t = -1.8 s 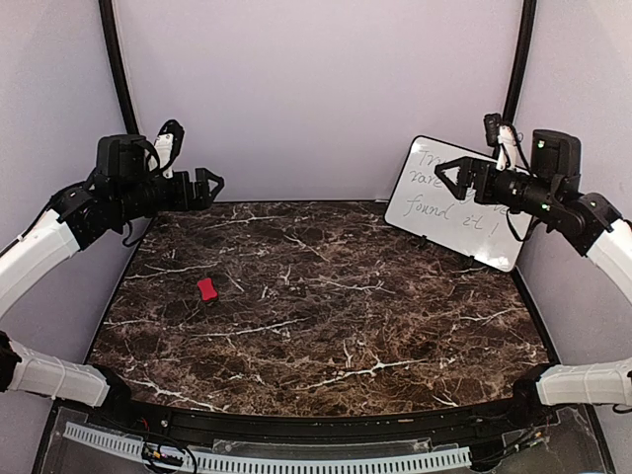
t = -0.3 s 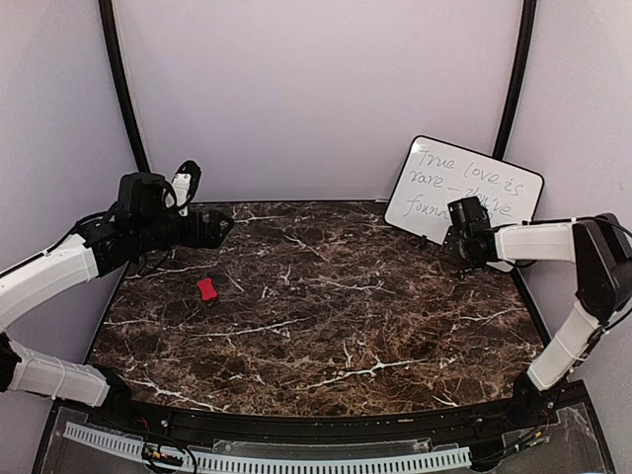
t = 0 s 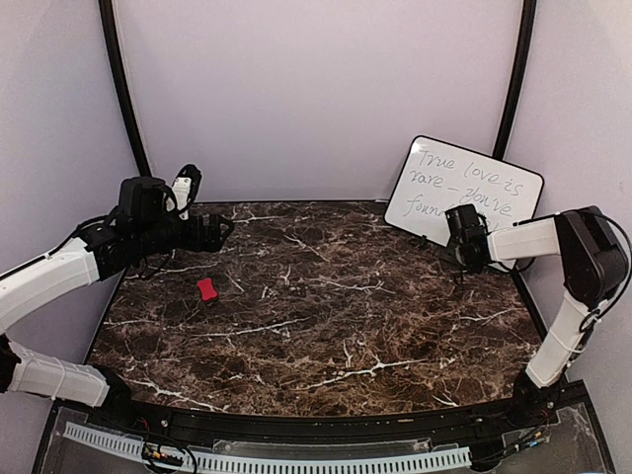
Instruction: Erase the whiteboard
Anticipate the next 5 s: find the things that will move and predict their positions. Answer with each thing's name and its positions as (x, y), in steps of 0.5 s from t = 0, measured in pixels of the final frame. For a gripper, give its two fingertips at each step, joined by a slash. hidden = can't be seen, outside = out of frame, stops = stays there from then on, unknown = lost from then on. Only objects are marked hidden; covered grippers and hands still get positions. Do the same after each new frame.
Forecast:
whiteboard with handwriting: (464, 201) (464, 201) (464, 201) (464, 201) (463, 203) (449, 209) (417, 220) (388, 232) (378, 235) stops
robot's left gripper: (200, 221)/(233, 226) (202, 221)/(235, 226) (203, 222)/(236, 227) (203, 222)/(236, 227) (203, 223)/(236, 227) (204, 224)/(237, 228) (204, 224)/(237, 228) (204, 224)/(237, 228) (208, 226)/(240, 231) (245, 244)/(279, 253) (297, 275)/(328, 287)
robot's right gripper: (455, 249)/(475, 257) (459, 256)/(479, 265) (457, 256)/(476, 264) (463, 258)/(473, 262) (469, 261)/(471, 262) (455, 271)/(458, 272) (429, 287)/(432, 288) (395, 304)/(402, 305) (352, 296)/(392, 298) (387, 196)/(429, 202) (436, 178)/(475, 187)

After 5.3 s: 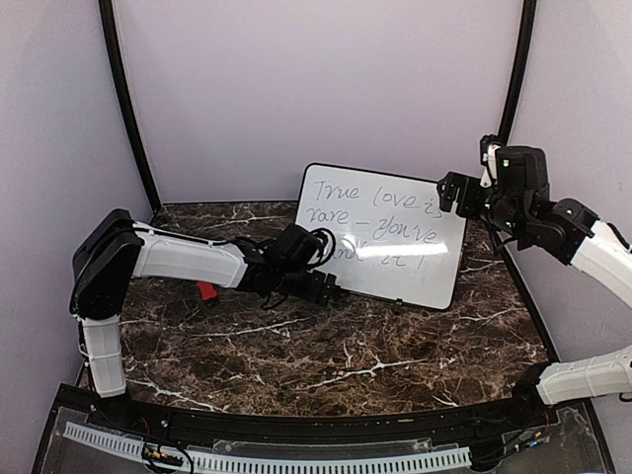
whiteboard with handwriting: (378, 235) (378, 235) (378, 235) (379, 234) (379, 234) (376, 248) (373, 271) (373, 279) stops
robot's left gripper: (303, 279)/(334, 290) (311, 283)/(338, 292) (323, 288)/(344, 295) (330, 289)/(344, 294) (338, 289)/(341, 290) (323, 299)/(326, 301) (307, 312)/(310, 314) (299, 304)/(305, 313) (263, 253)/(294, 277) (197, 264)/(235, 261) (181, 290)/(213, 278)
robot's right gripper: (440, 183)/(479, 192) (443, 185)/(482, 194) (444, 184)/(483, 194) (445, 186)/(484, 194) (448, 177)/(488, 183) (445, 176)/(484, 179) (438, 184)/(476, 181) (422, 200)/(457, 193) (424, 198)/(457, 193) stops

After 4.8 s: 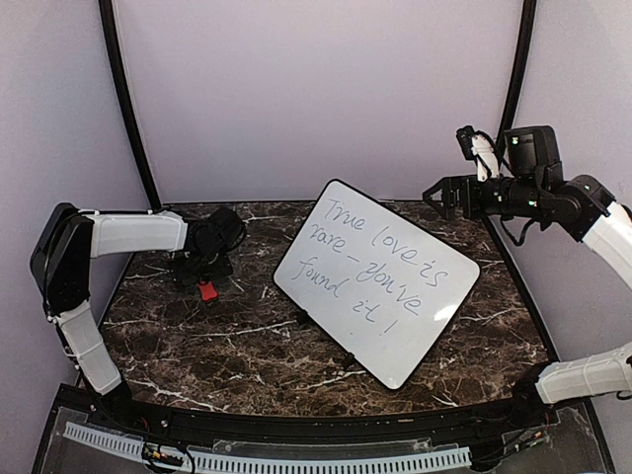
robot's left gripper: (182, 282)/(216, 270) (188, 292)/(218, 279) (196, 290)/(219, 281) stops
robot's right gripper: (425, 195)/(459, 190) (424, 194)/(458, 189) (422, 197)/(455, 191) (421, 198)/(454, 192) (419, 199)/(452, 194) (418, 200)/(452, 194) stops

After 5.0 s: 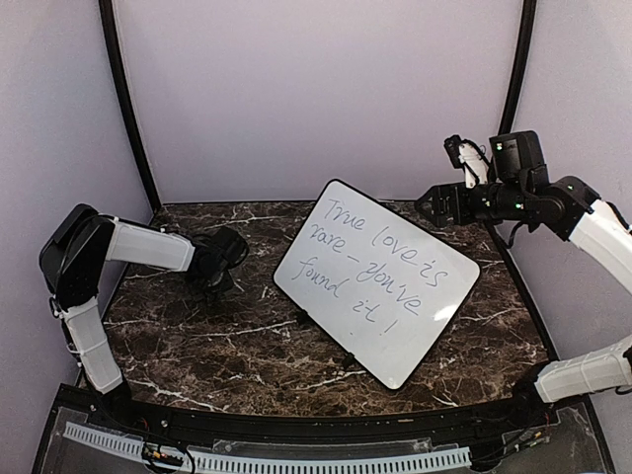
red and black eraser: hidden hidden hidden hidden hidden (245, 224) (287, 213) (219, 303) stops
robot's left gripper: (201, 291)/(218, 283) (201, 291)/(218, 284) (202, 292)/(217, 285) (203, 292)/(214, 287) (207, 285)/(219, 281) (240, 216)/(254, 217) (291, 197)/(301, 207) (287, 194)/(300, 206) (210, 235)/(246, 236) (198, 284)/(233, 289) (207, 295)/(231, 299)
robot's right gripper: (416, 204)/(450, 198) (416, 204)/(450, 198) (416, 204)/(450, 198) (416, 205)/(449, 199) (416, 206)/(449, 199) (417, 199)/(450, 193) (422, 207)/(457, 200) (398, 218)/(430, 209) (391, 196)/(423, 185) (378, 204)/(409, 191) (379, 203)/(409, 189)

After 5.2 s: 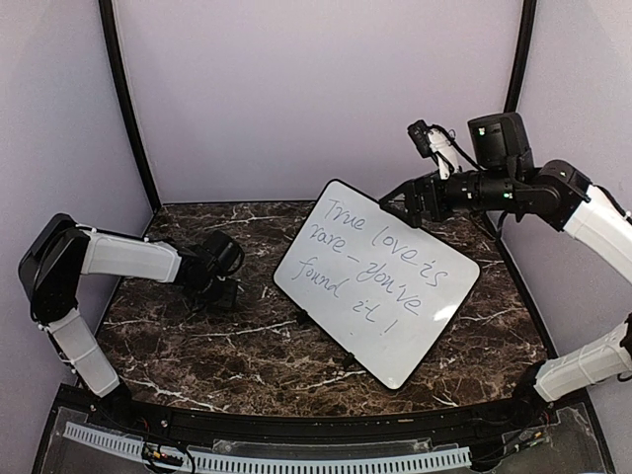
red and black eraser: (219, 303) (219, 303) (224, 297) (247, 277) (290, 295) (363, 397) (395, 422) stops
robot's left gripper: (211, 296)/(231, 300) (212, 299)/(232, 302) (215, 300)/(228, 302) (246, 265)/(258, 267) (282, 276)/(286, 281) (286, 297)/(286, 303) (279, 306)/(297, 324) (272, 290)/(303, 307) (234, 262)/(273, 271) (212, 255)/(253, 261) (211, 254)/(252, 261)
robot's right gripper: (381, 203)/(411, 189) (382, 203)/(413, 188) (382, 206)/(412, 190) (367, 268)/(383, 232) (366, 294)/(358, 235) (340, 294)/(324, 241) (365, 302)/(360, 256) (364, 385)/(376, 350) (380, 432)/(408, 411) (391, 421)/(422, 407) (386, 426)/(410, 416)

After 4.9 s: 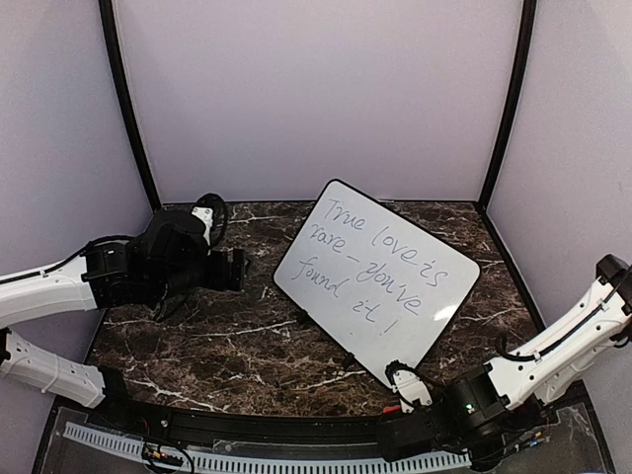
red and black eraser: (395, 422) (391, 422) (348, 411) (310, 271) (314, 279) (272, 320) stops
robot's left gripper: (210, 254)/(252, 260) (213, 257)/(255, 264) (214, 254)/(255, 262) (203, 218)/(242, 218) (230, 206)/(258, 207) (236, 228)/(262, 224) (186, 251)/(220, 241) (163, 255)/(195, 240) (164, 254)/(194, 237) (168, 255)/(198, 239) (169, 254)/(199, 238)
robot's right gripper: (381, 424)/(408, 413) (383, 428)/(400, 421) (359, 424)/(373, 414) (300, 290)/(315, 277) (307, 236)/(319, 219) (313, 248)/(323, 227) (281, 310)/(287, 286) (255, 328)/(262, 306) (259, 333)/(267, 314) (263, 327)/(271, 310) (268, 327)/(274, 316)

